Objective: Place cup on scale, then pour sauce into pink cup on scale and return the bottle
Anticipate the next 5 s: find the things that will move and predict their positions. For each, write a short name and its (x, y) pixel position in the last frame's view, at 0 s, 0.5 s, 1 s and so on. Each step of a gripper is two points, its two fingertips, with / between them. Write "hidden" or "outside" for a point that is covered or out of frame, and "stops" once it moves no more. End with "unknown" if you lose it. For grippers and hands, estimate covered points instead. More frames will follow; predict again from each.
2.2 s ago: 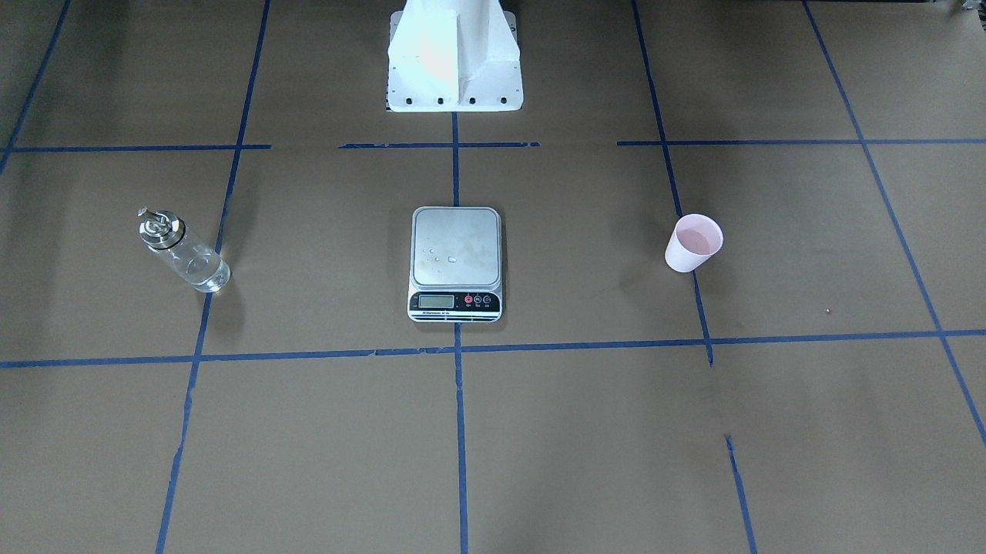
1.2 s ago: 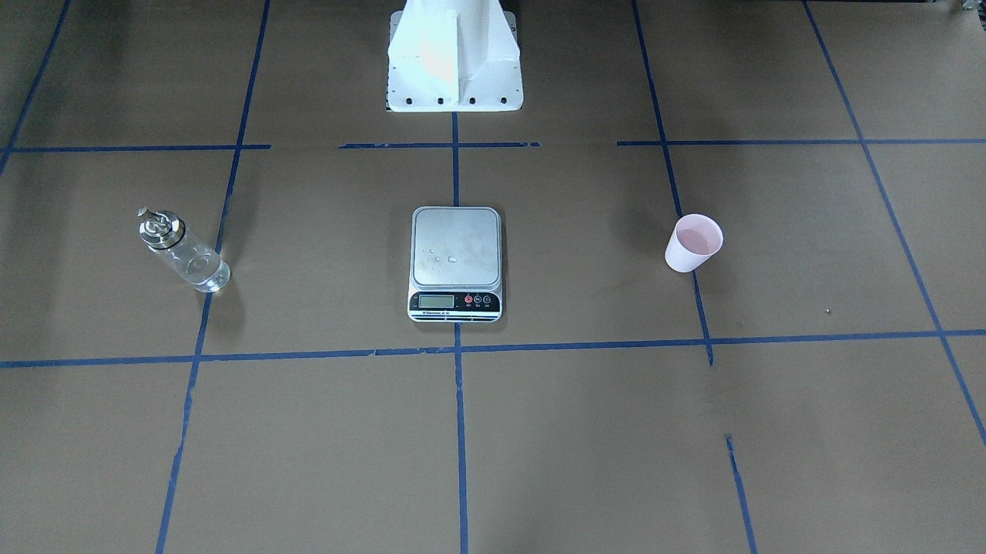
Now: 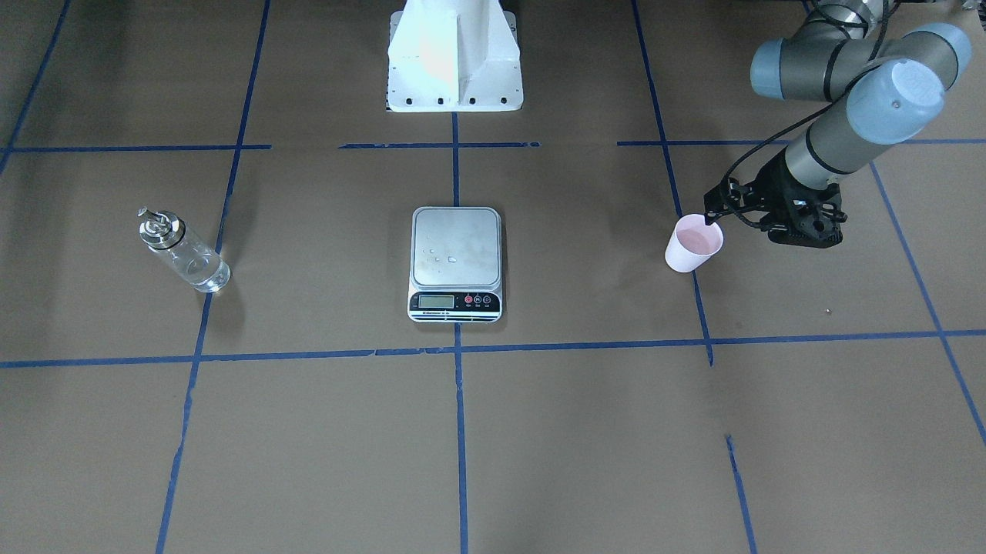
pink cup: (693, 243) (693, 243) (691, 242) (687, 239) (683, 237) (616, 234) (543, 231) (501, 236) (463, 240) stops
robot's left gripper: (758, 226)/(707, 219) (750, 231)/(700, 228) (743, 237)/(698, 234) (717, 239)/(703, 238) (702, 237)/(700, 237) (657, 229)/(655, 229) (566, 225)/(564, 225) (508, 237)/(506, 237) (484, 231)/(482, 232) (479, 231)/(477, 232) (485, 224)/(462, 227)

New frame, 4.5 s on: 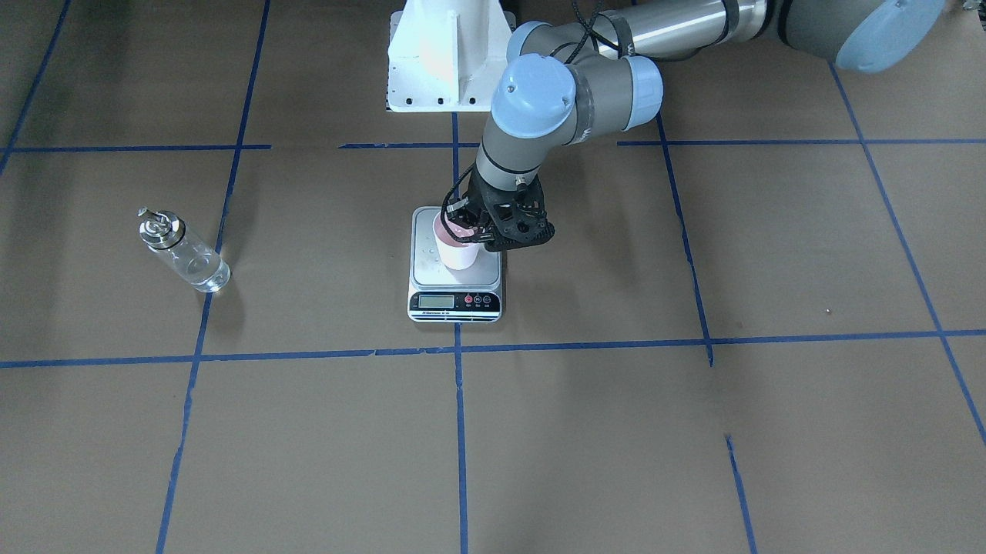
robot's left gripper: (479, 231)/(477, 232) (485, 225)/(462, 228) (502, 194)/(466, 194) (574, 187)/(539, 187) (619, 180)/(585, 179) (626, 181)/(592, 180) (629, 182)/(594, 180) (633, 182)/(599, 180) (665, 192)/(629, 191) (735, 206)/(697, 204) (744, 204)/(705, 202)
robot's right gripper: outside outside outside (40, 207)/outside (149, 163)/(88, 180) (188, 167)/(126, 180) (229, 185)/(169, 191) (225, 212)/(165, 213) (219, 232)/(158, 230) (213, 248)/(155, 249) (222, 252)/(164, 254)

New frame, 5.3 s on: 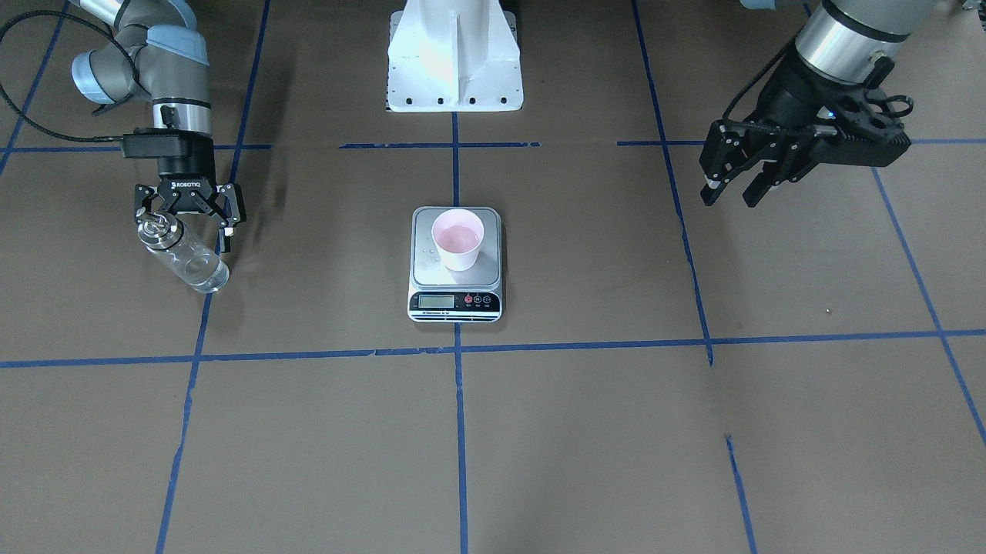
clear glass bottle with metal spout: (185, 254) (185, 254) (185, 255) (185, 255) (204, 254) (222, 253) (246, 250) (283, 241) (320, 233) (340, 233) (347, 239)
robot's left gripper: (745, 201)/(706, 200) (746, 202)/(707, 200) (745, 202)/(706, 200) (745, 202)/(706, 201) (746, 202)/(706, 200) (748, 202)/(709, 200) (810, 203)/(769, 200) (896, 208)/(847, 202) (936, 206)/(868, 196) (944, 202)/(867, 192) (943, 203)/(866, 192)
robot's right gripper: (225, 253)/(167, 255) (226, 255)/(168, 257) (228, 259)/(168, 262) (216, 268)/(159, 270) (206, 278)/(162, 279) (242, 277)/(196, 281) (288, 260)/(240, 264) (341, 258)/(296, 259) (354, 251)/(318, 246) (355, 253)/(335, 247) (360, 260)/(348, 255)

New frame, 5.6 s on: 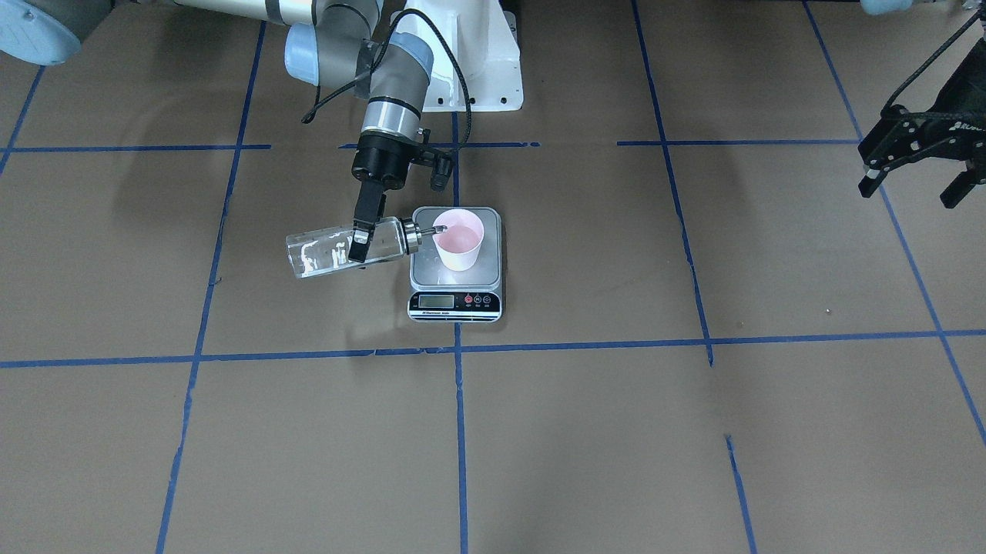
clear glass bottle with metal spout: (354, 246) (353, 243) (353, 241) (353, 239) (353, 238) (329, 234) (293, 230) (256, 226) (230, 234) (210, 248) (212, 249)
robot's right gripper: (359, 266)/(357, 260) (355, 265)/(361, 258) (354, 262)/(363, 255) (353, 261)/(357, 252) (363, 259)/(345, 250) (356, 245)/(321, 238) (324, 239)/(278, 234) (268, 243)/(225, 243) (234, 262)/(192, 260) (229, 268)/(187, 265) (229, 269)/(187, 266)

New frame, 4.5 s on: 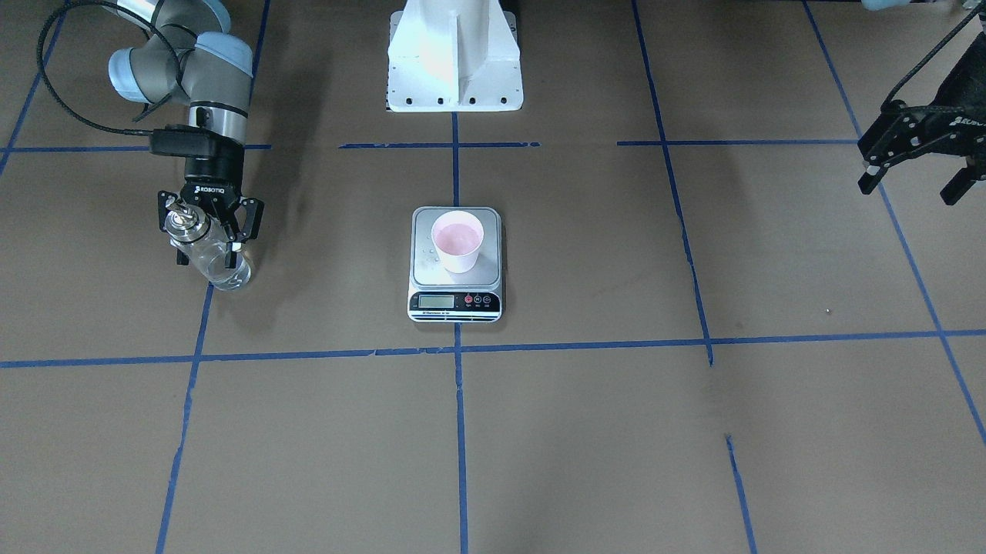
robot's left gripper: (942, 200)/(865, 190) (942, 198)/(865, 188) (942, 197)/(865, 187) (941, 196)/(864, 186) (941, 195)/(864, 186) (941, 195)/(864, 185) (941, 194)/(864, 185) (942, 195)/(865, 185) (940, 195)/(864, 186) (946, 203)/(871, 191) (967, 213)/(892, 198)
robot's right gripper: (229, 268)/(187, 265) (229, 269)/(187, 266) (240, 264)/(182, 260) (234, 260)/(175, 256) (233, 255)/(174, 252) (244, 247)/(186, 245) (238, 222)/(180, 221) (196, 198)/(138, 198) (153, 210)/(92, 210) (87, 234)/(18, 237) outside

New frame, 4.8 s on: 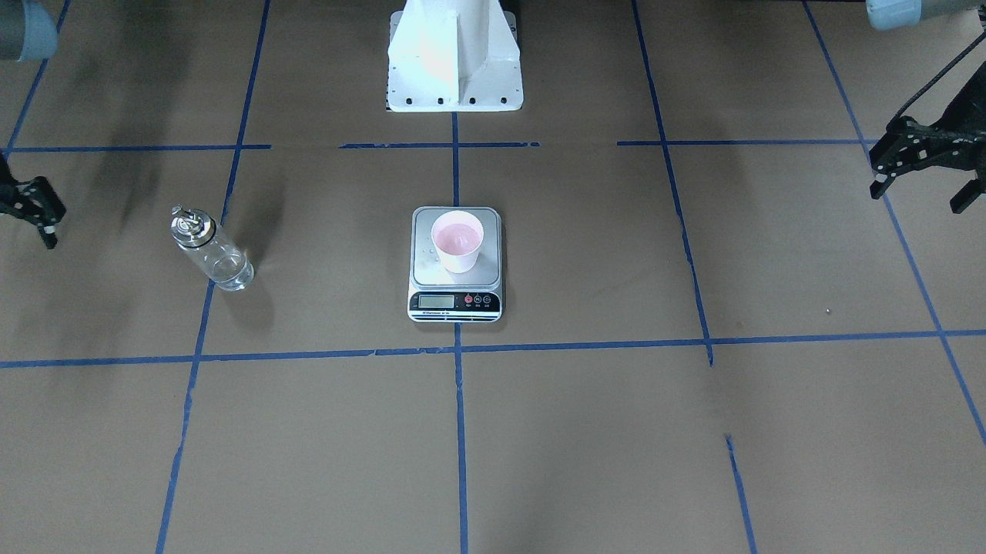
robot's left gripper: (953, 210)/(879, 195) outside/(935, 211) outside outside outside outside outside outside outside outside outside
robot's right gripper: (31, 254)/outside outside outside outside outside outside outside outside stops

